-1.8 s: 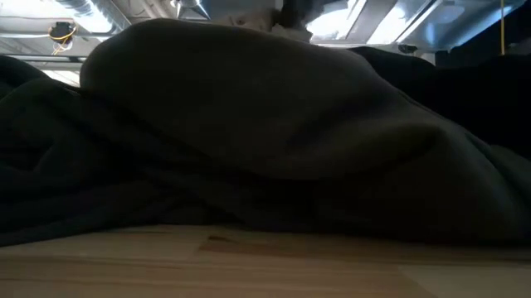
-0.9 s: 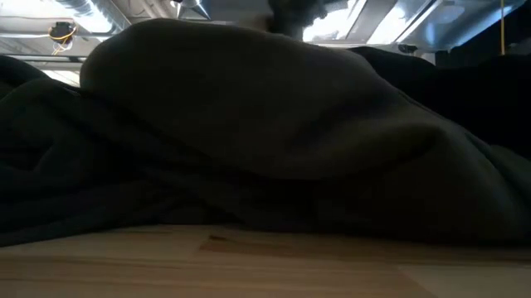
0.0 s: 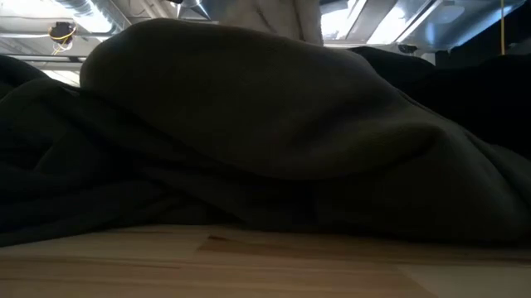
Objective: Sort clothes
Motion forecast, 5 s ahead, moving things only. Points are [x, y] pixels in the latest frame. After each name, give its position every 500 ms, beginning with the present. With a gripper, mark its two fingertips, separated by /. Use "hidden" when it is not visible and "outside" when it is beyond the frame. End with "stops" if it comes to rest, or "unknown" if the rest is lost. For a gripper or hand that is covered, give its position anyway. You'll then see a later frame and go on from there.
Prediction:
beige garment: [272, 40] [282, 65] [282, 65] [282, 65] [282, 65] hidden hidden hidden hidden hidden hidden
black garment: [452, 116] [452, 116] [452, 116] [452, 116] [452, 116] [452, 116] [452, 116] [452, 116] [453, 116] [451, 113] [435, 96]
right gripper: outside outside outside outside [292, 5]/[318, 7] [286, 26]/[304, 30] outside outside outside [364, 73]/[393, 84] [350, 47]/[364, 51]

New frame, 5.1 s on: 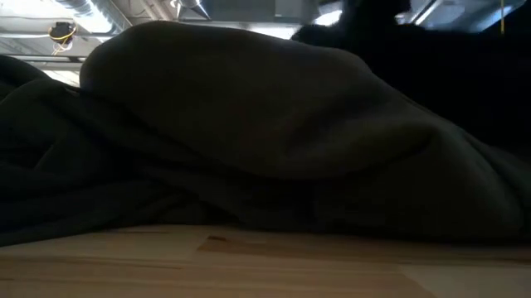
black garment: [431, 93] [390, 50] [323, 38] hidden hidden hidden hidden hidden hidden hidden hidden
right gripper: [347, 41]/[358, 45] outside outside outside outside [278, 70]/[295, 76] outside outside outside [330, 108]/[348, 114] [298, 99]/[315, 106]

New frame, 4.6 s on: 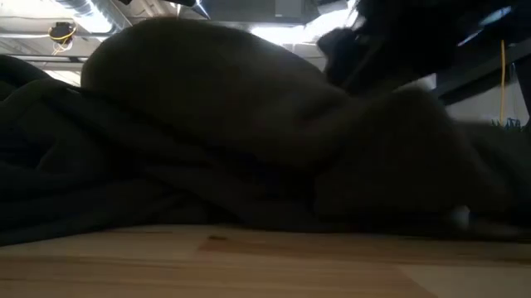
olive green hoodie: [251, 137] [251, 137] [251, 137] [247, 131] [253, 134] [338, 147] [344, 148] stops
right gripper: [330, 108]/[348, 114] [289, 96]/[307, 104] [249, 85]/[266, 93] [228, 91]/[236, 95] outside outside outside outside outside outside [311, 99]/[332, 104]

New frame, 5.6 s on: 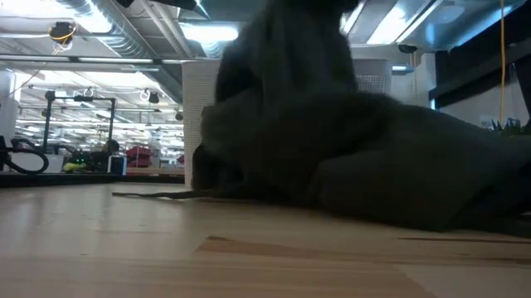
olive green hoodie: [339, 134] [348, 101] [332, 118] [322, 129] [322, 129] [322, 130] [318, 133] [310, 132] [302, 122] [298, 113] [298, 116]
right gripper: [290, 12]/[300, 15] outside outside outside outside [388, 98]/[397, 101] [347, 137]/[360, 141] [305, 114]/[313, 120] [278, 74]/[284, 81] outside [309, 25]/[324, 31]

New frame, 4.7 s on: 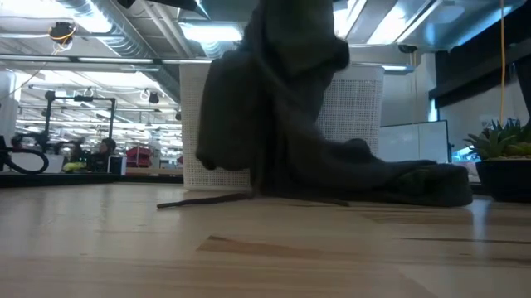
olive green hoodie: [297, 111] [299, 120] [303, 111] [304, 111] [299, 126] [291, 123] [286, 112] [283, 95] [280, 79] stops
right gripper: outside [309, 25]/[324, 31] outside [353, 87]/[369, 93] [353, 170]/[373, 175] [335, 158]/[347, 162] [325, 134]/[334, 138] [320, 102]/[329, 105] [315, 70]/[325, 73] [319, 8]/[339, 14] [284, 11]/[292, 12]

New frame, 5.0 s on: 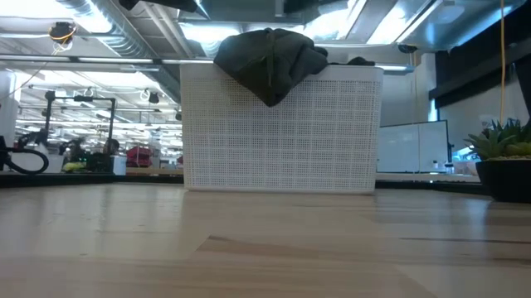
olive green hoodie: [280, 80] [303, 89] [319, 89] stops
white perforated basket: [281, 128] [281, 128] [300, 129] stops
left gripper: [194, 12]/[198, 7] [194, 12]/[198, 7] [195, 12]/[199, 7] [193, 9]/[197, 5] [154, 20]/[158, 11] [149, 12]/[152, 8] [147, 41]/[149, 36] [141, 48]/[143, 43] [138, 58]/[139, 54] [138, 68]/[139, 63] [138, 67]/[139, 62]
right gripper: [284, 11]/[292, 12] [342, 70]/[350, 73] [342, 56]/[353, 58] outside outside [397, 22]/[398, 27] [413, 43]/[415, 49] [414, 72]/[415, 78] [414, 79]/[415, 84] [413, 82]/[414, 88] [413, 87]/[414, 93]

